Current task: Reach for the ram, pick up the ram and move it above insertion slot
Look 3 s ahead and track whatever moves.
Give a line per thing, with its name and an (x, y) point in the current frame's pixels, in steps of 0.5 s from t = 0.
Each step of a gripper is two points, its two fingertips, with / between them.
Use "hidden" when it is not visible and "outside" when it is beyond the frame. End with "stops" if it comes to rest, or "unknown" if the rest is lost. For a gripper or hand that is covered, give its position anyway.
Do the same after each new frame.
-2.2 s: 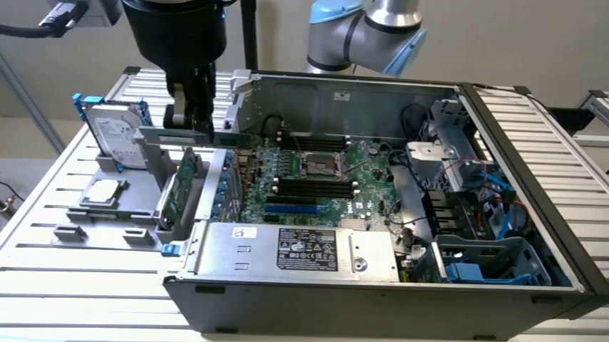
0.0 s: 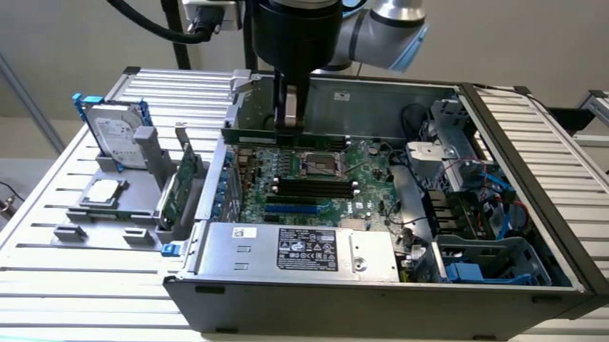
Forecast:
green RAM stick: (284, 139) (291, 136) (299, 134) (305, 132) (309, 130) (313, 128) (315, 127)
black robot gripper: (287, 145)/(288, 136) (298, 143)/(299, 133) (309, 140)/(309, 131) (315, 137)/(315, 129) (318, 135)/(318, 127) (322, 133)/(322, 125) (324, 132)/(324, 123)

